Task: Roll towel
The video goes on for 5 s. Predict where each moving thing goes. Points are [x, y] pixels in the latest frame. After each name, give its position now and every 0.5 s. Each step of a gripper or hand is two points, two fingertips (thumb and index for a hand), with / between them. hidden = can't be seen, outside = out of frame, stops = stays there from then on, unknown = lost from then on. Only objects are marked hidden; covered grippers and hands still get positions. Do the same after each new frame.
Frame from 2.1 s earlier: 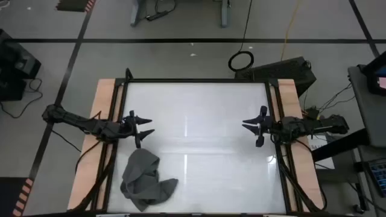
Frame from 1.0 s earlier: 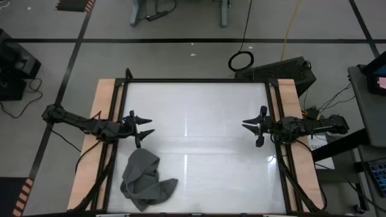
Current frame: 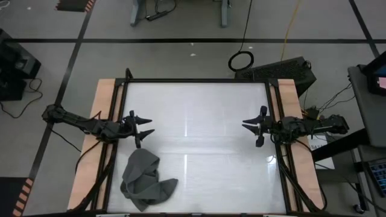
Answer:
human hand on the right: outside outside outside outside outside [35, 67]/[37, 72] [96, 69]/[94, 75] [157, 24]/[155, 28] outside outside [292, 5]/[288, 7]
robot's right gripper: [242, 125]/[242, 122] [242, 125]/[242, 122] [242, 125]/[242, 122] [242, 125]/[242, 122] [244, 122]/[244, 119] [261, 112]/[260, 109] [251, 109]/[251, 105] [214, 138]/[212, 127] [197, 171]/[193, 159] [187, 191]/[182, 180] [177, 189]/[173, 181]

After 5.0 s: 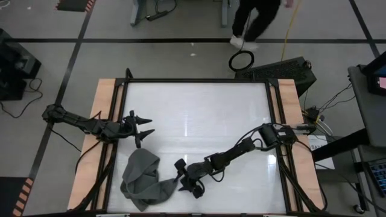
dark grey towel: [145, 181] [146, 181] [146, 181] [153, 176] [163, 167] [184, 149] [202, 147] [204, 148] [205, 148] [206, 149] [208, 151]
robot's left gripper: [153, 121]/[155, 130] [153, 121]/[155, 130] [153, 121]/[155, 130] [153, 121]/[155, 130] [153, 121]/[155, 130] [153, 118]/[154, 128] [151, 122]/[149, 132] [156, 122]/[156, 131] [172, 127]/[172, 138] [195, 119]/[198, 129] [201, 123]/[201, 128]
robot's right gripper: [177, 189]/[173, 181] [175, 182]/[174, 180] [178, 180]/[178, 180] [188, 169]/[188, 169] [196, 152]/[196, 152] [210, 119]/[210, 119] [212, 121]/[212, 121] [212, 120]/[212, 120] [211, 119]/[211, 119] [212, 121]/[212, 121] [213, 122]/[213, 122]

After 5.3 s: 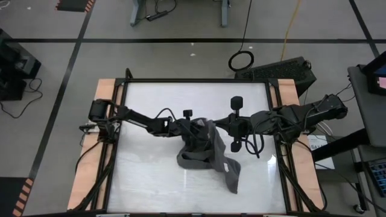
dark grey towel: [209, 151] [209, 152] [209, 152] [209, 152] [210, 152] [210, 148] [206, 140] [199, 130] [193, 153] [203, 144] [205, 140]
robot's left gripper: [203, 126]/[203, 126] [204, 126]/[204, 128] [206, 122]/[206, 128] [207, 122]/[207, 127] [211, 125]/[211, 127] [204, 125]/[204, 125] [154, 107]/[154, 107] [122, 123]/[122, 123] [122, 116]/[122, 116] [140, 104]/[140, 104] [152, 107]/[155, 113]
robot's right gripper: [213, 122]/[213, 122] [214, 123]/[214, 123] [214, 123]/[214, 123] [214, 124]/[214, 124] [215, 125]/[215, 125] [219, 123]/[219, 123] [250, 106]/[250, 106] [277, 119]/[277, 119] [273, 114]/[273, 114] [254, 105]/[254, 105] [250, 106]/[251, 104]

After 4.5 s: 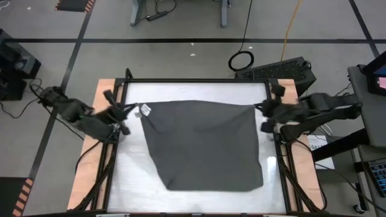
dark grey towel: [203, 144] [205, 140] [206, 137] [206, 137] [206, 137] [208, 137] [206, 138] [207, 139] [205, 139] [203, 139] [202, 140]
robot's left gripper: [140, 104]/[140, 104] [152, 107]/[155, 113] [173, 132]/[174, 142] [187, 146]/[186, 153] [190, 145]/[189, 151] [192, 147]/[192, 148] [188, 149]/[188, 150] [186, 151]/[185, 152] [161, 160]/[161, 160] [137, 174]/[137, 175] [148, 167]/[148, 175]
robot's right gripper: [254, 105]/[254, 105] [250, 106]/[251, 104] [245, 109]/[250, 103] [232, 132]/[234, 126] [234, 138]/[235, 133] [238, 138]/[239, 136] [240, 138]/[240, 138] stops

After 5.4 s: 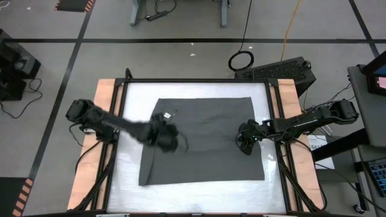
robot's left gripper: [170, 122]/[173, 129] [174, 103]/[178, 108] [174, 106]/[178, 110] [173, 108]/[174, 109] [162, 106]/[162, 106] [136, 101]/[136, 101] [131, 91]/[132, 98] [150, 138]/[150, 146] [139, 152]/[139, 160] [144, 159]/[144, 167] [153, 169]/[153, 177]

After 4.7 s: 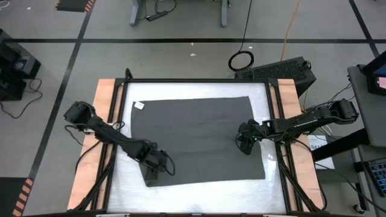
dark grey towel: [198, 140] [196, 143] [195, 144] [195, 144] [195, 144] [193, 145] stops
robot's left gripper: [158, 163]/[158, 170] [148, 169]/[148, 178] [133, 176]/[133, 185] [142, 173]/[142, 181] [145, 169]/[144, 177] [141, 169]/[140, 177] [146, 165]/[145, 174] [148, 178]/[146, 187] [136, 188]/[134, 198] [133, 188]/[131, 197] [133, 188]/[132, 193]
robot's right gripper: [240, 140]/[240, 139] [240, 139]/[240, 139] [240, 139]/[241, 139] [236, 137]/[236, 136] [245, 154]/[245, 149] [248, 167]/[248, 162] [247, 169]/[247, 163] [252, 182]/[251, 175] [256, 192]/[255, 185] [255, 191]/[254, 183] [255, 187]/[255, 181]

